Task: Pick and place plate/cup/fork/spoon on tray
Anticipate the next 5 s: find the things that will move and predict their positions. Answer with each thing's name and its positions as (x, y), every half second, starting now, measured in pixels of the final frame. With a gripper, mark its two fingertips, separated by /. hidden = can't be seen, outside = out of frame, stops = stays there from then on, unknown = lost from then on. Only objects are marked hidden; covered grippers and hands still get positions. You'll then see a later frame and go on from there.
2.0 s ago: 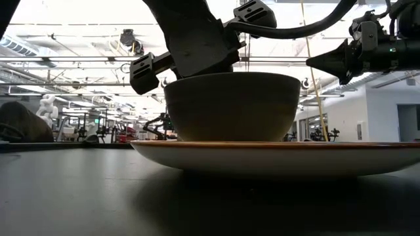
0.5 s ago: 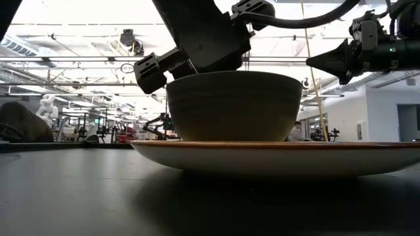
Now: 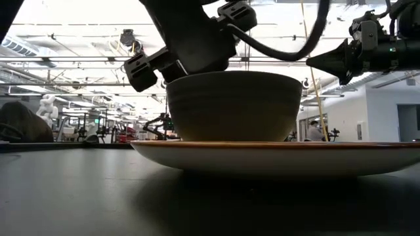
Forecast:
left gripper: (201, 94)/(219, 85) (184, 58)/(204, 38) (179, 33)/(203, 0) outside outside outside outside outside outside (146, 24)/(146, 22) (134, 10)/(135, 8)

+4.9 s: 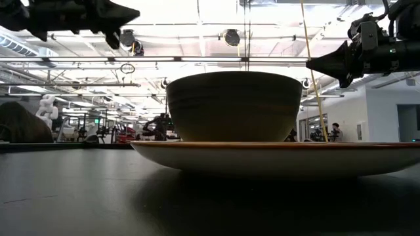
left gripper: (139, 15)/(140, 12) (123, 11)/(123, 10) (118, 37)/(119, 34) (114, 52)/(115, 50) (109, 52)/(110, 49) (111, 55)/(112, 52) (113, 58)/(113, 56) (112, 55)/(112, 52) stops
right gripper: (306, 66)/(306, 63) (306, 66)/(306, 64) (306, 65)/(306, 63) (308, 59)/(308, 56) (313, 44)/(313, 41) (317, 36)/(318, 33) (321, 28)/(322, 25) (323, 24)/(323, 21) stops

